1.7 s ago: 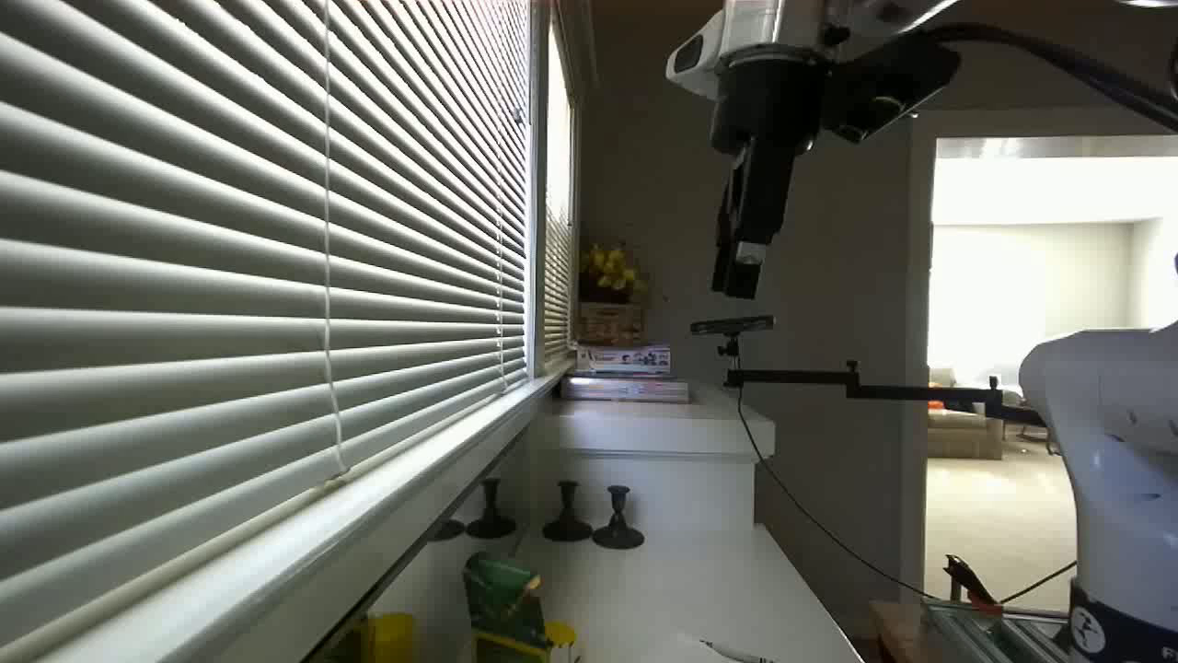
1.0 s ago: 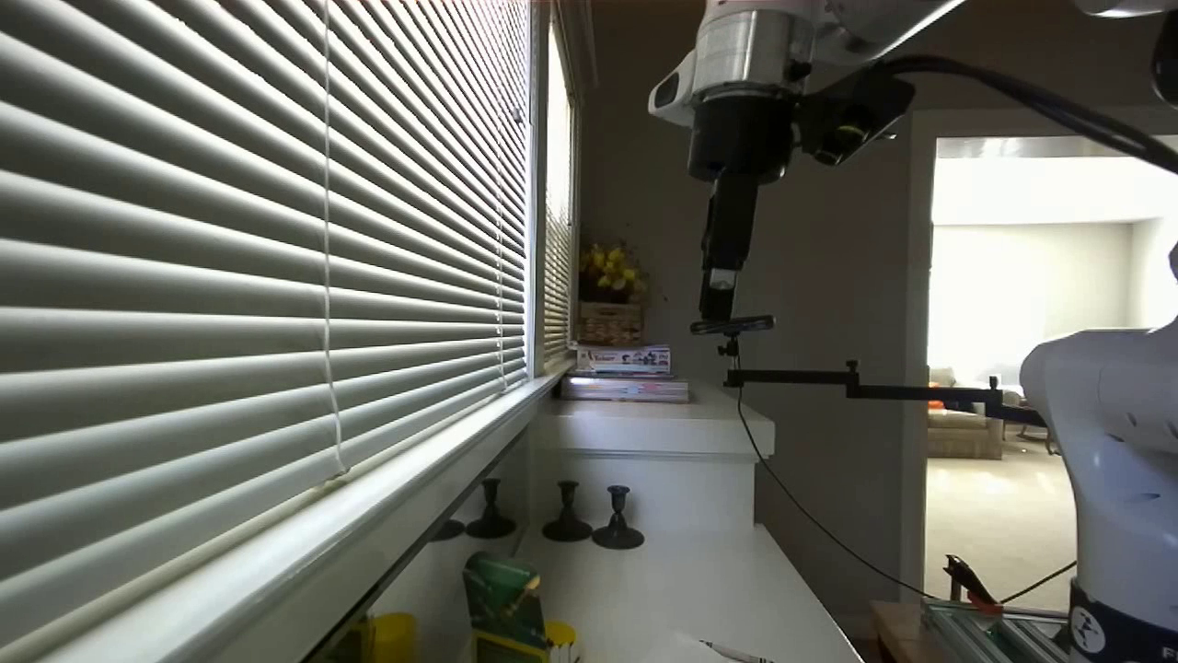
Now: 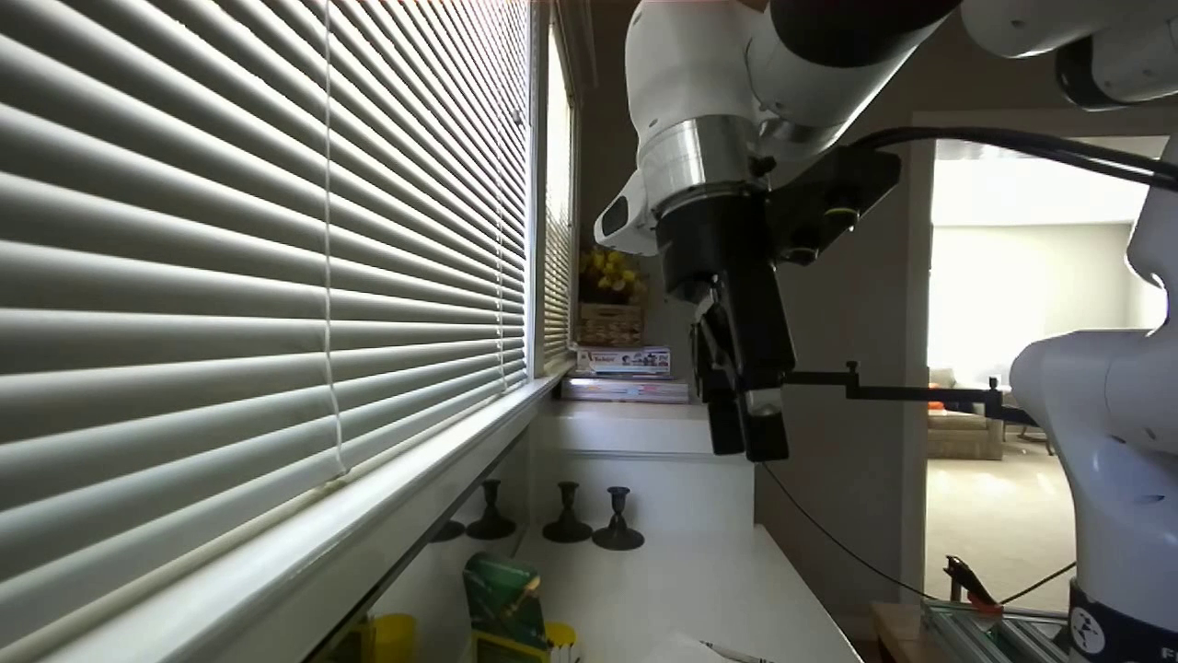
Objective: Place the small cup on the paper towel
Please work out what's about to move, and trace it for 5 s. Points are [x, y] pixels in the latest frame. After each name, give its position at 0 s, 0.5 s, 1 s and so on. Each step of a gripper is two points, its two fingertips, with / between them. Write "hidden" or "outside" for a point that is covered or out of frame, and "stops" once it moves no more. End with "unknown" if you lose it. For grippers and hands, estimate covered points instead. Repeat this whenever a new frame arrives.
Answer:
gripper: [732, 453]/[766, 459] [692, 426]/[717, 421] [593, 498]/[630, 539] outside outside outside outside outside outside outside outside

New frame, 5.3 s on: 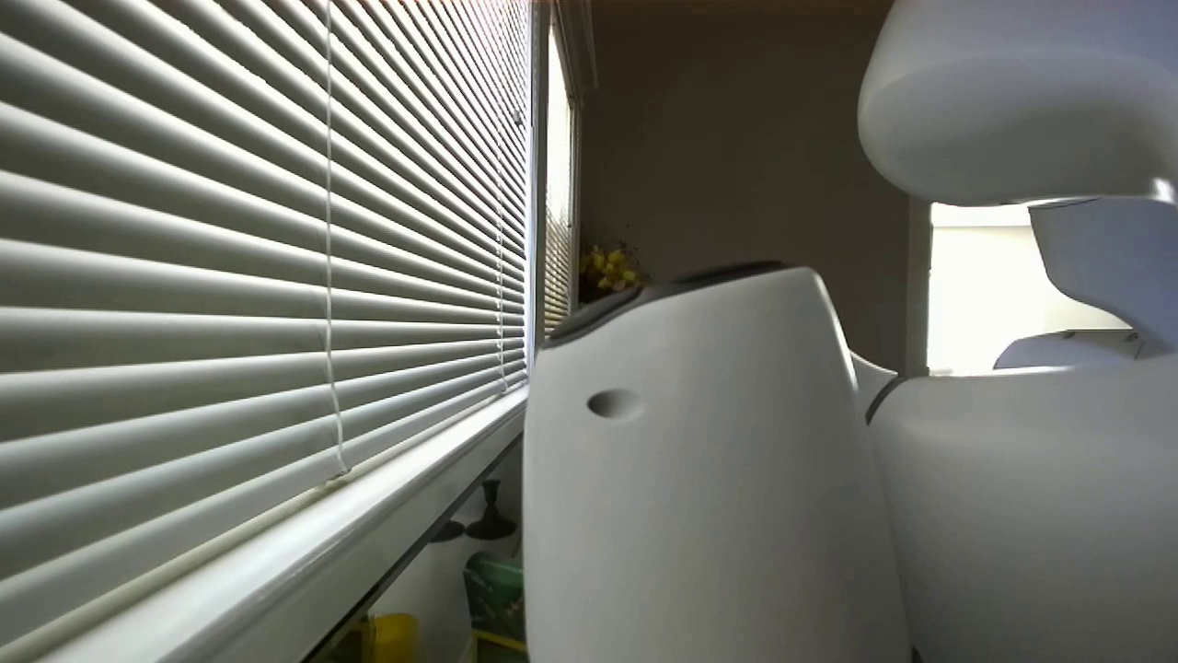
small pink cup: hidden hidden hidden hidden hidden hidden hidden hidden [786, 648] [760, 632] [724, 611]
gripper: outside outside outside outside outside outside outside outside [799, 648]/[799, 651] [757, 591]/[756, 594] [731, 572]/[729, 574]

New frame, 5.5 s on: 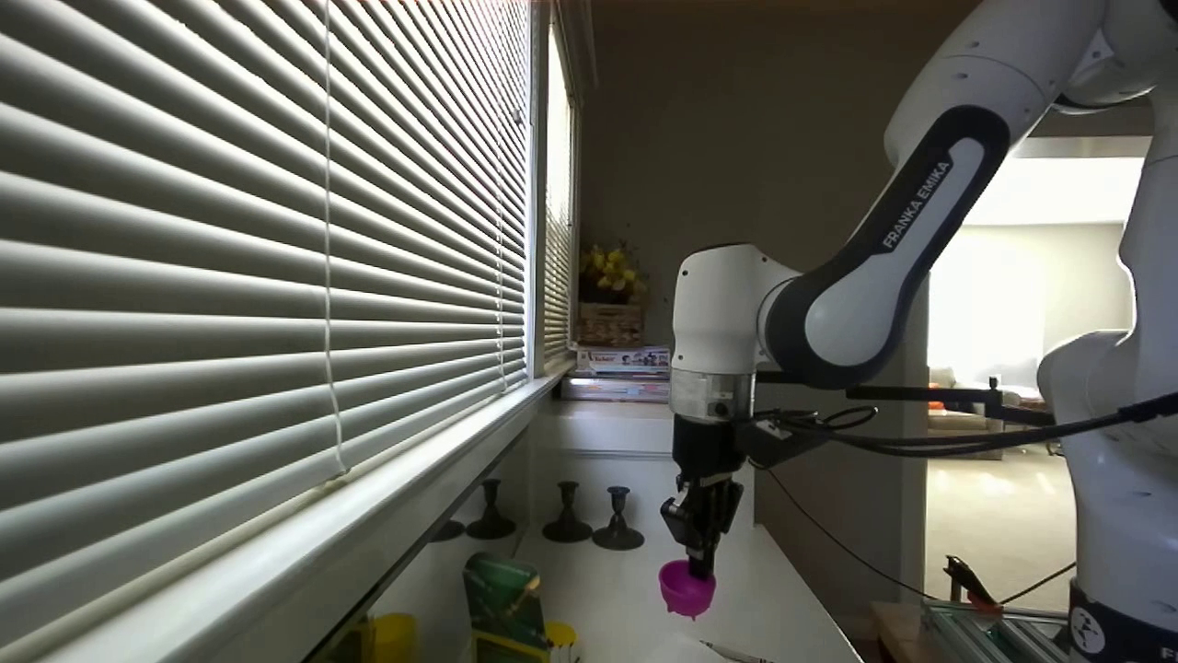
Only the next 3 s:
small pink cup: [687, 587] [667, 601] [648, 614] [630, 626] stops
gripper: [703, 575]/[700, 576] [682, 570]/[679, 572] [661, 586]/[657, 587] [650, 615]/[645, 617] [664, 590]/[635, 606] [758, 506]/[752, 545] [768, 498]/[767, 537]

